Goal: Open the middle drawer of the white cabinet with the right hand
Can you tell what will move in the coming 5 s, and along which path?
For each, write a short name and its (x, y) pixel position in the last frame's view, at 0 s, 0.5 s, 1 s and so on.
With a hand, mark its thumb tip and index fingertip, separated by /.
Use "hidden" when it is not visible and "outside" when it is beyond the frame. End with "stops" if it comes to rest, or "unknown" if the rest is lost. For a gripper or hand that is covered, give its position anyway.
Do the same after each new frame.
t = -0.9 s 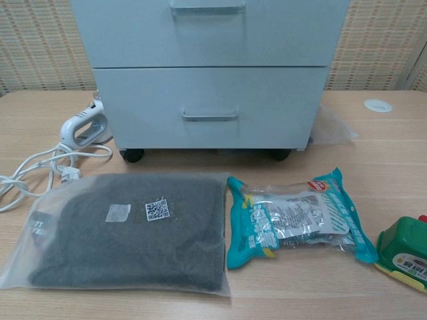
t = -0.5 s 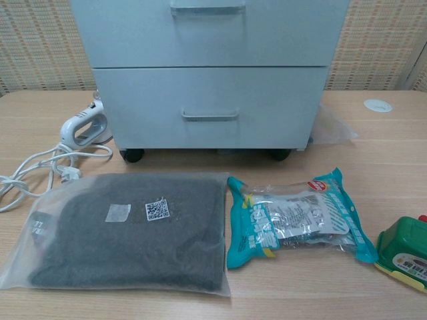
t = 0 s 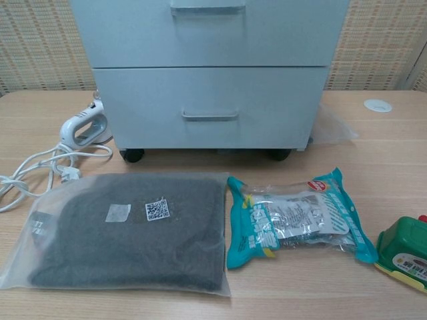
white middle drawer: (209, 25) (209, 25) (209, 25) (209, 25) (209, 25) (209, 25) (209, 25) (209, 27) (209, 29) (208, 33) (208, 37)
right robot hand: outside outside outside (320, 35)/(270, 0) (278, 32)/(234, 7) (268, 29)/(225, 8) (260, 29)/(223, 9) (256, 39)/(223, 9) (260, 44)/(222, 12) (262, 50)/(221, 16) (271, 54)/(227, 19)

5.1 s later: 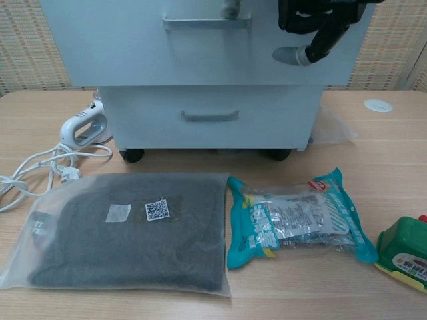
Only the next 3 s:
white middle drawer: (208, 37) (207, 42) (207, 48) (206, 53) stops
right robot hand: (273, 55)/(228, 20) (279, 61)/(230, 25) (285, 74)/(231, 33) (293, 81)/(232, 39) (300, 49)/(231, 25) (309, 2)/(240, 0) outside

